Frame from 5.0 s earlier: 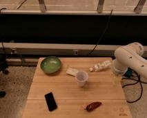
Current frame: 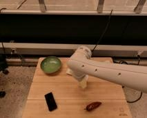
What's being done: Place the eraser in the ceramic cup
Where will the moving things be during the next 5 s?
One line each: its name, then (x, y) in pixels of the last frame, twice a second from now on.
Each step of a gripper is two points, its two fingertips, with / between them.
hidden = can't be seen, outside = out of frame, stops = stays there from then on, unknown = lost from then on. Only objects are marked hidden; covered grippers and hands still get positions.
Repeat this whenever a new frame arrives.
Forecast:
robot's right gripper: (83, 88)/(71, 74) (78, 89)/(65, 76) (75, 89)/(61, 78) (71, 90)/(57, 80) (69, 91)/(55, 81) (68, 91)/(53, 83) (67, 92)/(52, 85) (66, 93)/(51, 87) (66, 94)/(50, 89) (65, 95)/(49, 91) (65, 96)/(48, 93)

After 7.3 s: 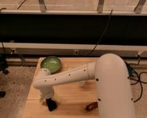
black eraser: (51, 102) (50, 102) (50, 102) (50, 102) (49, 102) (49, 102) (49, 103) (49, 104) stops
robot's right gripper: (58, 103)/(41, 103) (56, 104)/(44, 105) (51, 104)/(48, 105) (49, 103)/(46, 104) (54, 103)/(43, 104) (54, 104)/(44, 104) (59, 103)/(41, 105) (59, 104)/(42, 106) (59, 104)/(42, 106) (58, 104)/(41, 106) (53, 105)/(46, 107)

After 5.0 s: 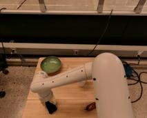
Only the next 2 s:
black eraser: (50, 105) (50, 102) (51, 99) (53, 93) (56, 86)
robot's right gripper: (53, 105)/(46, 107) (49, 105)/(48, 105) (49, 99)/(48, 99) (51, 93)/(50, 94) (54, 86)/(53, 86)

